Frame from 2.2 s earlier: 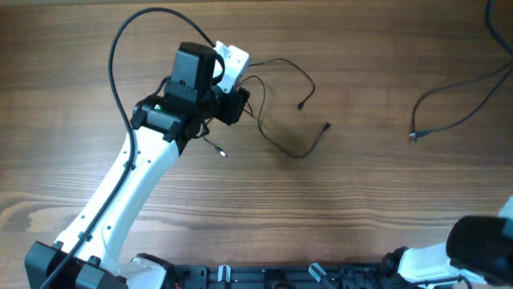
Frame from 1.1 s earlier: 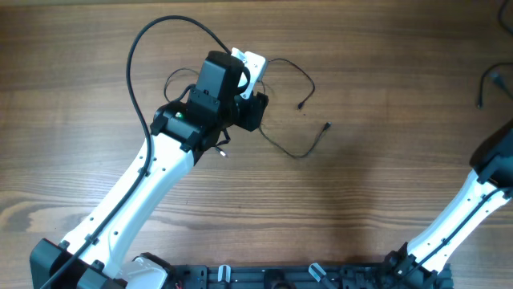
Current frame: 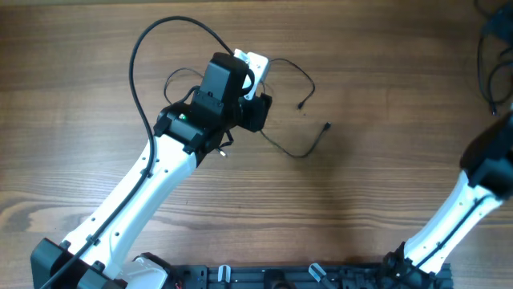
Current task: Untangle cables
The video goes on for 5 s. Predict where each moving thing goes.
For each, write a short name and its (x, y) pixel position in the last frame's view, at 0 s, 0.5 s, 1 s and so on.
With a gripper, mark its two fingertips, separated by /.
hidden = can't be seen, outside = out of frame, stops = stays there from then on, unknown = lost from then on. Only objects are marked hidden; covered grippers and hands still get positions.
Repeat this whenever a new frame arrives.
thin black cable: (244, 110) (244, 110) (244, 110) (244, 110) (244, 110) (244, 110) (245, 110) (245, 109) (246, 109) (274, 107) (286, 107)
thin black cable with silver USB plug: (250, 95) (250, 95) (250, 95) (250, 95) (250, 95) (250, 95) (250, 95) (251, 95) (251, 95) (281, 87) (294, 84)
robot's left gripper: (247, 91)/(269, 101) (214, 66)/(243, 72) (155, 60)/(184, 57) (135, 62)/(166, 57) (133, 62)/(165, 60) (145, 63)/(178, 69) (147, 65)/(181, 74) (147, 67)/(182, 77) (147, 70)/(183, 79) (171, 77)/(202, 88) (239, 86)/(259, 108)
robot's right gripper: (508, 8)/outside outside (357, 39)/(404, 45) (283, 65)/(326, 49) (256, 106)/(289, 88) (239, 95)/(269, 75) (232, 107)/(258, 89) (236, 107)/(249, 98) (241, 104)/(241, 104) (303, 48)/(303, 48) (304, 49)/(304, 49)

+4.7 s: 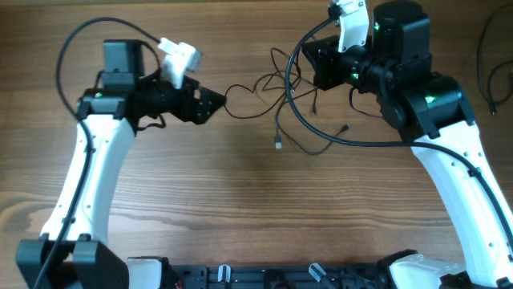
thin black cable: (285, 107) (287, 108) (288, 109) (289, 109) (288, 109) (287, 108) (287, 108) (286, 110) (283, 115) (280, 119) (279, 122)
thin black cable with silver USB plug: (293, 83) (295, 84) (296, 84) (297, 84) (298, 83) (297, 81) (298, 80) (300, 79) (305, 80) (314, 86) (319, 97)
robot's left gripper: (201, 85)/(226, 100) (244, 69)/(264, 96) (253, 71)/(270, 94) (274, 84)/(289, 109) (274, 93)/(286, 113) (273, 100)/(283, 114) (275, 108)/(279, 114) (273, 108)/(280, 118) (279, 111)/(288, 123) (272, 124)/(278, 131) (268, 124)/(275, 133)
robot's right gripper: (304, 48)/(304, 48) (304, 54)/(305, 54) (304, 55)/(304, 54) (302, 52)/(303, 52) (302, 50)/(302, 50) (301, 46)/(301, 46) (299, 44)/(300, 44) (299, 42)/(299, 41) (297, 38)/(297, 38) (306, 40)/(306, 40) (334, 64)/(335, 64)

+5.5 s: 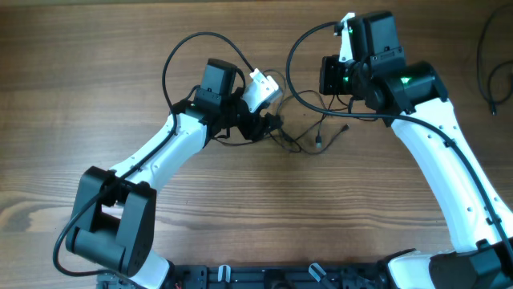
thin black cable: (278, 125) (278, 125) (277, 125) (277, 124) (277, 124) (279, 124) (283, 117) (289, 108) (297, 100) (314, 100) (321, 109)
thin black cable with silver USB plug: (322, 111) (328, 120) (334, 128) (329, 133) (326, 133) (324, 133) (333, 127) (324, 122) (317, 118) (324, 112) (325, 108)
robot's left gripper: (270, 106)/(282, 124) (269, 117)/(280, 130) (231, 80)/(251, 93) (222, 82)/(242, 93) (209, 80)/(232, 89) (205, 78)/(229, 87) (204, 88)/(228, 97) (221, 103)/(241, 112) (224, 111)/(244, 120) stops
robot's right gripper: (327, 70)/(327, 70) (337, 68)/(337, 68) (302, 103)/(329, 98) (291, 148)/(316, 135) (279, 150)/(301, 137) (281, 145)/(282, 145) (301, 84)/(302, 83) (314, 16)/(315, 16) outside (384, 1)/(385, 1) (397, 66)/(397, 66)

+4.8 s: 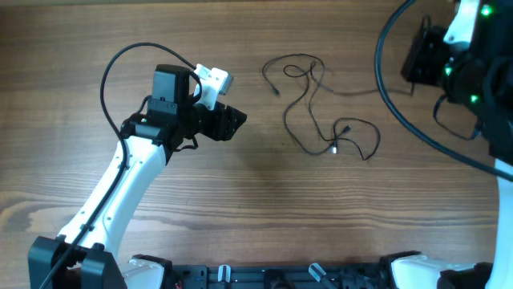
thin black cable: (327, 104) (313, 116) (297, 112) (279, 110) (277, 106) (274, 102) (274, 102) (274, 103) (275, 106) (282, 95) (329, 90)
robot's left gripper: (225, 108)/(245, 117) (226, 108)/(244, 117) (167, 92)/(188, 92) (164, 90)/(185, 89) (165, 90)/(185, 90) (165, 91)/(185, 91) (171, 91)/(190, 92) (172, 90)/(191, 92) (172, 90)/(191, 92) (172, 91)/(191, 93) (176, 96)/(194, 98)
robot's right gripper: (414, 45)/(415, 45) (354, 65)/(355, 65) (318, 70)/(319, 70) (278, 87)/(279, 87) (275, 73)/(276, 73) (297, 76)/(305, 78) (297, 76)/(313, 79) (293, 84)/(312, 85) (296, 83)/(297, 83) (308, 55)/(309, 55) (356, 69)/(357, 69)

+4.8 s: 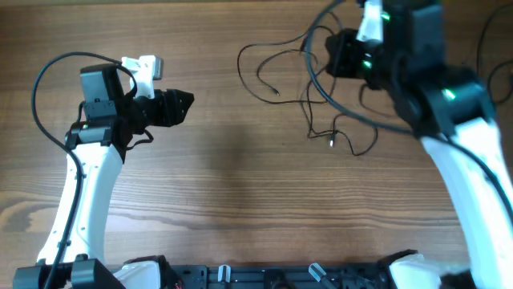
thin black cable: (291, 80) (387, 104) (487, 120) (508, 124) (507, 102) (506, 103) (506, 106) (507, 112) (507, 112) hidden hidden
robot's left gripper: (174, 96)/(193, 98) (178, 97)/(196, 98) (178, 97)/(196, 98) (181, 97)/(198, 99) (190, 98)/(207, 101) (190, 98)/(208, 101) (189, 97)/(209, 101) (189, 98)/(209, 101) (170, 83)/(195, 90) (159, 82)/(188, 88) (125, 105)/(163, 105)
robot's right gripper: (330, 43)/(331, 43) (393, 75)/(394, 75) outside outside outside outside outside outside outside (415, 55)/(466, 74) (391, 66)/(442, 76)

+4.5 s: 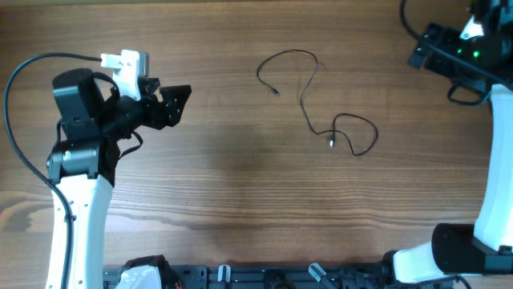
thin black cable with silver USB plug: (322, 105) (322, 105) (322, 105) (322, 105) (322, 105) (322, 105) (322, 110) (313, 100) (333, 94) (371, 97) (435, 117)
robot's left gripper: (159, 82)/(188, 88) (125, 105)/(163, 105) (113, 115)/(151, 110) (114, 115)/(152, 110) (118, 114)/(155, 109) (122, 113)/(159, 109) stops
robot's right gripper: (415, 55)/(466, 74) (391, 66)/(442, 76) (367, 84)/(411, 90) (345, 112)/(382, 115) (323, 132)/(358, 132) (323, 130)/(352, 131) (332, 137)/(335, 138) (316, 121)/(316, 122) (342, 96)/(342, 96) (397, 62)/(397, 62) (484, 62)/(484, 62)

